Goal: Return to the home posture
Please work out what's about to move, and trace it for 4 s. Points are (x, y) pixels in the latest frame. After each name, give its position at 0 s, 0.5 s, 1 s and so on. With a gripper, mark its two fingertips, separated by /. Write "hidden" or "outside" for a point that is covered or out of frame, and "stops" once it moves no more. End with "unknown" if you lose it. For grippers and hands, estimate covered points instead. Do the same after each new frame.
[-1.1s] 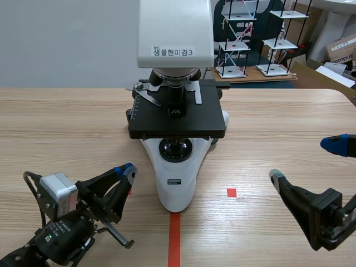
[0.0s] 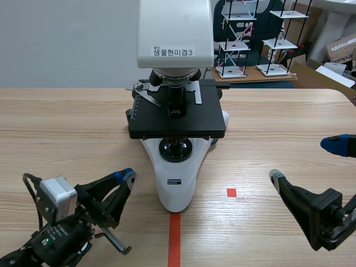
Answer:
left gripper: (130, 170)/(134, 173) (89, 171)/(103, 184) (48, 172)/(71, 194) (25, 171)/(69, 216) (21, 172)/(65, 218) stops

